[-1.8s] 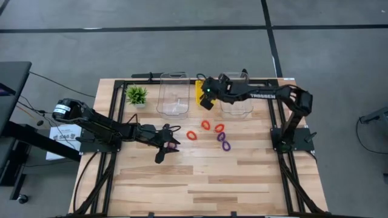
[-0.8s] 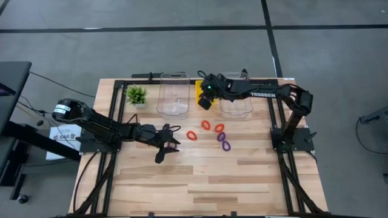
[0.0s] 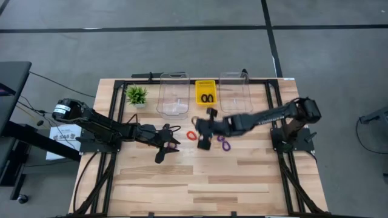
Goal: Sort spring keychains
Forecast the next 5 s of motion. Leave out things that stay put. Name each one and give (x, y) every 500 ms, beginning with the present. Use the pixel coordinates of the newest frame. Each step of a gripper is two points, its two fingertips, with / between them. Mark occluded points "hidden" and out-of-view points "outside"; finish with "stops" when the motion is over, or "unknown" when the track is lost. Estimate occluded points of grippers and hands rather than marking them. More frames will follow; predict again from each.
robot's left gripper: (180, 144)/(179, 151) (178, 140)/(178, 147) (171, 140)/(172, 146) (163, 134)/(164, 140) (166, 135)/(166, 141) (167, 133)/(168, 139) (167, 133)/(168, 139) (168, 137)/(168, 143) (167, 138)/(167, 144) (167, 140)/(167, 142) (168, 138)/(168, 139)
robot's right gripper: (196, 127)/(196, 127) (201, 143)/(201, 143) stops

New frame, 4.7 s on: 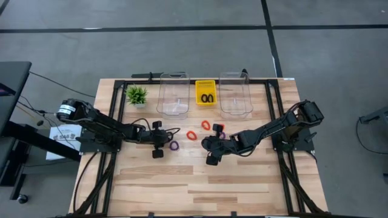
black spring keychain: (169, 137) (169, 137) (172, 142) (174, 143) (176, 145) (177, 145) (177, 145) (178, 146) stops
robot's left gripper: (167, 139)/(167, 141) (169, 139)/(169, 141) (170, 143)/(170, 144) (174, 145)/(173, 147) (174, 146)/(174, 148) stops
robot's right gripper: (202, 142)/(202, 142) (202, 142)/(202, 142) (198, 144)/(198, 143) (196, 147)/(196, 147) (194, 149)/(194, 147) (185, 149)/(185, 145) (183, 150)/(184, 145) stops

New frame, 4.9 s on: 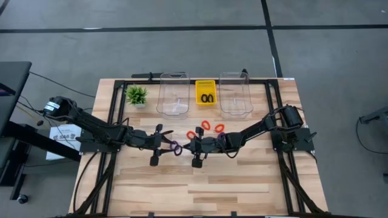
black spring keychain: (178, 150) (185, 139) (191, 119) (198, 100) (201, 92) (201, 94) (201, 95) (201, 95) (204, 93) (203, 96) (203, 97)
robot's right gripper: (183, 147)/(183, 147) (191, 135)/(191, 135) (202, 103)/(202, 103) (205, 94)/(205, 94) (206, 92)/(206, 92) (206, 93)/(207, 93) (205, 95)/(205, 95) (205, 94)/(205, 94) (209, 93)/(209, 93) stops

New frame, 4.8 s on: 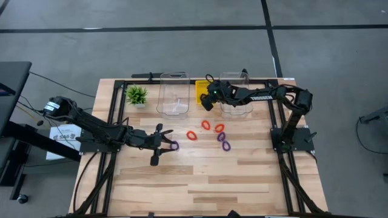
robot's left gripper: (176, 144)/(175, 150) (176, 144)/(175, 150) (176, 144)/(175, 150) (176, 144)/(175, 150) (176, 144)/(175, 150) (172, 145)/(171, 151) (168, 144)/(167, 149) (172, 143)/(171, 148) stops
robot's right gripper: (208, 94)/(210, 92) (205, 94)/(206, 93) (201, 115)/(202, 113) (210, 153)/(210, 150) (206, 151)/(207, 149) stops

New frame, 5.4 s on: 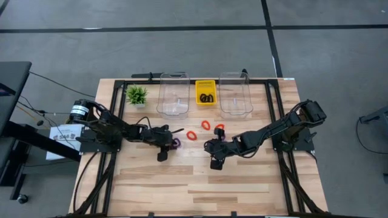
purple spring keychain: (176, 143) (176, 142) (174, 148) (178, 148) (181, 145) (181, 145) (182, 144) (186, 145) (189, 146) stops
robot's left gripper: (175, 145)/(174, 149) (174, 146)/(174, 148) (174, 151)/(174, 153) (177, 152)/(177, 153) (181, 145)/(181, 147) (181, 145)/(181, 147) (181, 146)/(181, 147) (186, 146)/(186, 148) stops
robot's right gripper: (205, 150)/(205, 147) (205, 150)/(205, 147) (205, 150)/(205, 147) (200, 150)/(200, 148) (195, 150)/(195, 147) (189, 149)/(190, 147) stops

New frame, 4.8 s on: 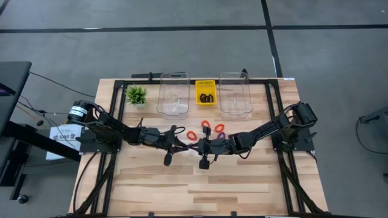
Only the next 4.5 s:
purple spring keychain: (190, 146) (189, 145) (189, 145) (189, 144) (189, 144) (188, 145) (188, 146) (190, 147) (198, 142) (205, 138)
robot's left gripper: (189, 147)/(189, 149) (188, 145)/(188, 148) (188, 142)/(188, 147) (188, 134)/(189, 141) (188, 134)/(189, 141) (188, 134)/(189, 141) (188, 148)/(186, 156) stops
robot's right gripper: (189, 146)/(189, 146) (189, 147)/(189, 147) (189, 147)/(189, 147) (189, 147)/(189, 147) (189, 147)/(189, 147) (189, 147)/(189, 147) (189, 147)/(189, 147) (190, 147)/(190, 147) (202, 142)/(202, 142) (204, 140)/(204, 140)

